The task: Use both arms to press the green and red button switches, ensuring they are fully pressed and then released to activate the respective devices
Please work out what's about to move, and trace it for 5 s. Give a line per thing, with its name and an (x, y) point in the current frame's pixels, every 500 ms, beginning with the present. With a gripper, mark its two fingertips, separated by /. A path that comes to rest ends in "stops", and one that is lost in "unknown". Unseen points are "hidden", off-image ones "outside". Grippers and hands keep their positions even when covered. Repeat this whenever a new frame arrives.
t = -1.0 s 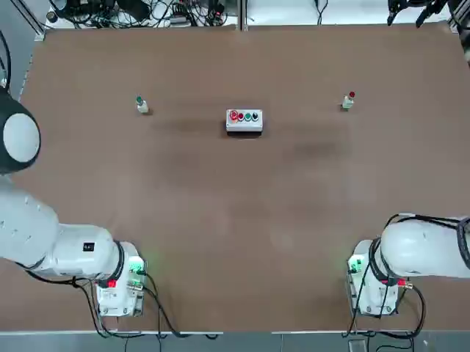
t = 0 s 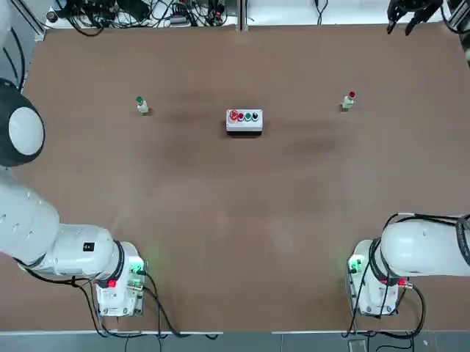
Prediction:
left gripper: (91, 25)/(110, 26) (112, 48)/(122, 48) (126, 76)/(128, 76) (131, 86)/(133, 86) (136, 96)/(138, 96) (138, 100)/(140, 100) stops
right gripper: (389, 34)/(407, 35) (372, 51)/(376, 51) (366, 63)/(369, 64) (362, 73)/(364, 74) (357, 83)/(359, 83) (352, 88)/(355, 89) (352, 89)/(355, 89) (353, 89)/(355, 89) (353, 90)/(355, 90) stops

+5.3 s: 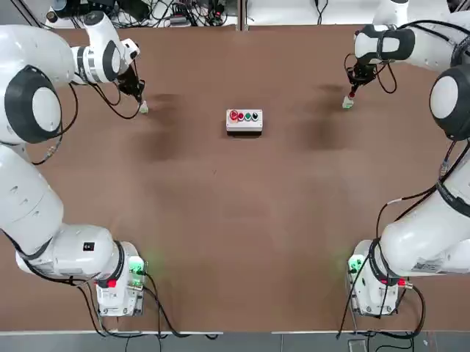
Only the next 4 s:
left gripper: (139, 103)/(141, 102) (139, 103)/(141, 102) (138, 99)/(140, 98) (131, 81)/(134, 80) (114, 55)/(123, 55) (97, 29)/(112, 30) outside outside outside
right gripper: (351, 93)/(353, 94) (351, 93)/(353, 94) (351, 93)/(353, 94) (353, 90)/(355, 90) (352, 81)/(362, 83) (351, 72)/(369, 75) (365, 51)/(388, 54) (381, 29)/(408, 33) (390, 18)/(419, 23)

